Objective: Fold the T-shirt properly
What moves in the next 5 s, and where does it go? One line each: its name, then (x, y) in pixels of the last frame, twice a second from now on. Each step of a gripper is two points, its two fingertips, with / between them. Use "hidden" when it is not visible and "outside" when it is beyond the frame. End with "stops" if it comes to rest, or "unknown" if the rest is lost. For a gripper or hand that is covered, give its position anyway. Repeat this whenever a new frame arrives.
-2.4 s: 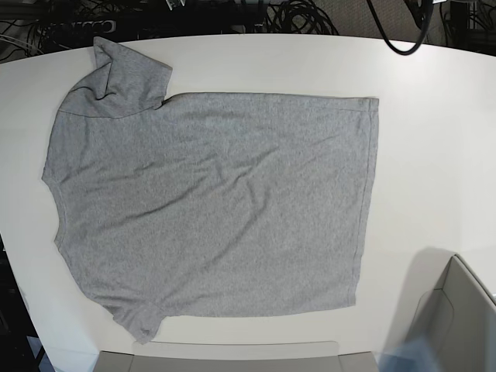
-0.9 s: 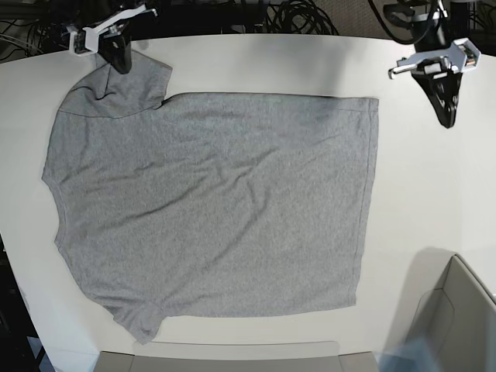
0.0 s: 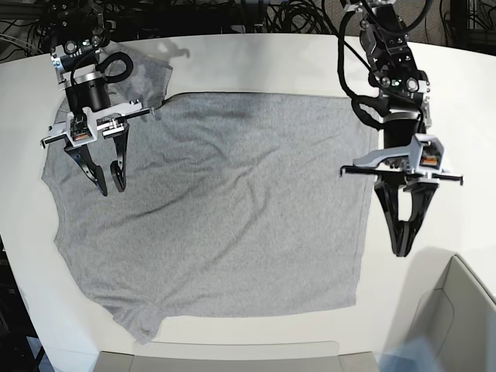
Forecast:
robot's left gripper: (391, 243)/(388, 243) (387, 293)/(383, 293) (360, 301)/(355, 301) (322, 252)/(318, 251) (389, 266)/(384, 268) (355, 265)/(349, 265) (333, 254)/(327, 254) (361, 252)/(355, 253) (368, 244)/(364, 243) (405, 205)/(389, 209) (390, 167)/(374, 168)
robot's right gripper: (116, 187)/(103, 190) (113, 199)/(94, 202) (111, 208)/(93, 210) (115, 208)/(97, 209) (133, 209)/(115, 209) (132, 201)/(114, 201) (131, 201)/(114, 201) (132, 197)/(115, 198) (136, 187)/(119, 188) (146, 160)/(127, 161) (83, 123)/(69, 118)

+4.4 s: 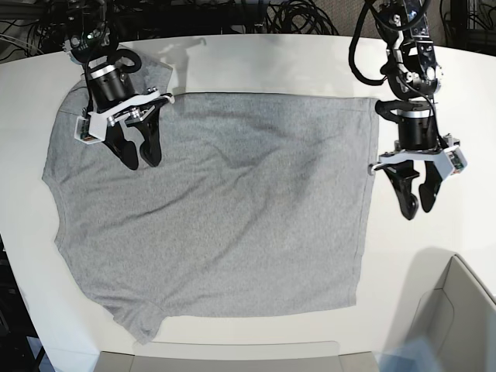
grey T-shirt: (205, 198) (205, 198) (205, 198) (205, 198) (205, 198) (205, 198) (205, 198) (205, 198) (205, 198) (211, 191) (219, 185)
robot's left gripper: (409, 211)/(393, 215) (393, 175)/(377, 176) (391, 144)/(375, 144) (391, 144)/(375, 144) (387, 134)/(374, 137) (402, 103)/(394, 111) (380, 99)/(372, 106) (353, 101)/(344, 107) (354, 108)/(353, 108) (372, 107)/(371, 108) (390, 93)/(389, 93)
robot's right gripper: (151, 165)/(133, 167) (93, 127)/(79, 123) (87, 80)/(76, 73) (89, 74)/(81, 65) (109, 81)/(101, 73) (116, 81)/(109, 72) (129, 80)/(121, 72) (146, 80)/(138, 73) (144, 80)/(143, 79) (94, 82)/(93, 81) (81, 97)/(79, 96)

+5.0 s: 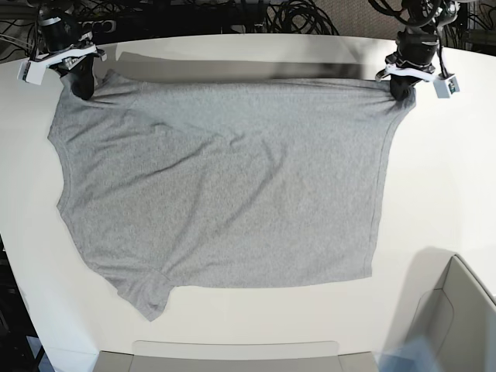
grey T-shirt: (219, 185) (217, 207) (217, 208) (216, 210) (215, 214) (215, 214) (215, 214) (216, 217) (216, 216) (218, 214) (220, 204)
robot's left gripper: (390, 93)/(389, 93) (385, 138)/(384, 138) (372, 170)/(371, 170) (362, 191)/(361, 192) (363, 199)/(362, 200) (372, 201)/(361, 206) (343, 156)/(332, 159) (365, 156)/(353, 158) (360, 159)/(348, 160) (348, 175)/(348, 175) (350, 134)/(350, 134)
robot's right gripper: (81, 97)/(79, 96) (83, 141)/(81, 140) (98, 174)/(96, 174) (107, 198)/(105, 198) (111, 213)/(109, 213) (115, 224)/(96, 224) (103, 138)/(87, 137) (79, 149)/(63, 147) (91, 178)/(73, 177) (90, 176)/(90, 176) (105, 143)/(104, 143)

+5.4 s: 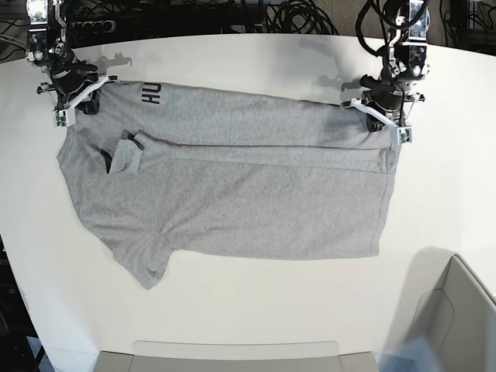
grey T-shirt: (221, 175) (222, 148) (224, 138) (225, 136) (225, 136) (222, 135) stops
robot's left gripper: (363, 101)/(363, 101) (363, 58)/(362, 58) (375, 75)/(374, 75) (368, 140)/(367, 140) (365, 142)/(365, 142) (363, 148)/(362, 148) (362, 148)/(362, 148) (357, 147)/(357, 147) (358, 155)/(358, 155) (366, 171)/(356, 173) (398, 203)/(387, 207)
robot's right gripper: (90, 111)/(89, 111) (80, 93)/(79, 93) (81, 119)/(80, 119) (64, 217)/(63, 217) (102, 206)/(101, 206) (87, 185)/(84, 184) (108, 244)/(93, 246) (120, 228)/(105, 229) (119, 223)/(105, 225) (135, 206)/(122, 211) (137, 206)/(124, 210)

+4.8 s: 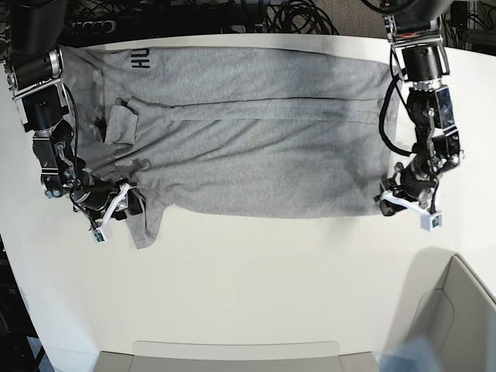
grey T-shirt: (222, 133) (222, 133) (221, 133) (219, 133) (220, 134) (220, 135) (219, 131) (220, 125) (222, 115) (223, 105) (222, 100)
robot's left gripper: (383, 204)/(371, 207) (376, 198)/(365, 200) (369, 202)/(358, 204) (345, 199)/(344, 199) (358, 215)/(357, 215) (372, 208)/(371, 208) (377, 197)/(375, 197) (380, 183)/(378, 183) (377, 167)/(376, 166) (389, 145)/(388, 145) (385, 120)/(384, 120)
robot's right gripper: (138, 206)/(125, 210) (136, 205)/(124, 209) (136, 206)/(124, 209) (132, 211)/(131, 211) (122, 222)/(121, 222) (117, 228)/(116, 228) (100, 224)/(99, 225) (90, 207)/(89, 207) (69, 191)/(68, 191) (66, 169)/(65, 169) (68, 135)/(67, 135)

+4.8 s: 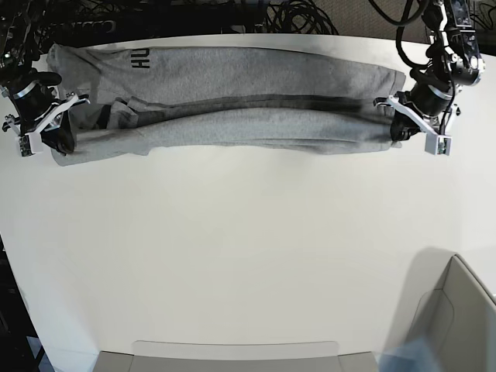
grey T-shirt: (223, 101) (221, 98) (220, 96) (219, 96) (220, 99) (224, 124) (221, 164) (218, 163) (217, 163) stops
robot's left gripper: (386, 131)/(385, 131) (384, 110)/(383, 109) (386, 85)/(384, 84) (388, 97)/(375, 92) (355, 115)/(355, 115) (358, 122)/(358, 122) (363, 161)/(362, 161) (394, 186)/(381, 189) (395, 163)/(383, 167) (379, 159)/(367, 162) (363, 159)/(356, 161)
robot's right gripper: (66, 153)/(65, 153) (70, 118)/(69, 118) (71, 92)/(70, 92) (84, 100)/(68, 103) (103, 113)/(103, 113) (131, 137)/(131, 137) (117, 164)/(117, 164) (113, 163)/(112, 163) (114, 162)/(109, 162) (109, 159)/(105, 159) (109, 158)/(104, 158)

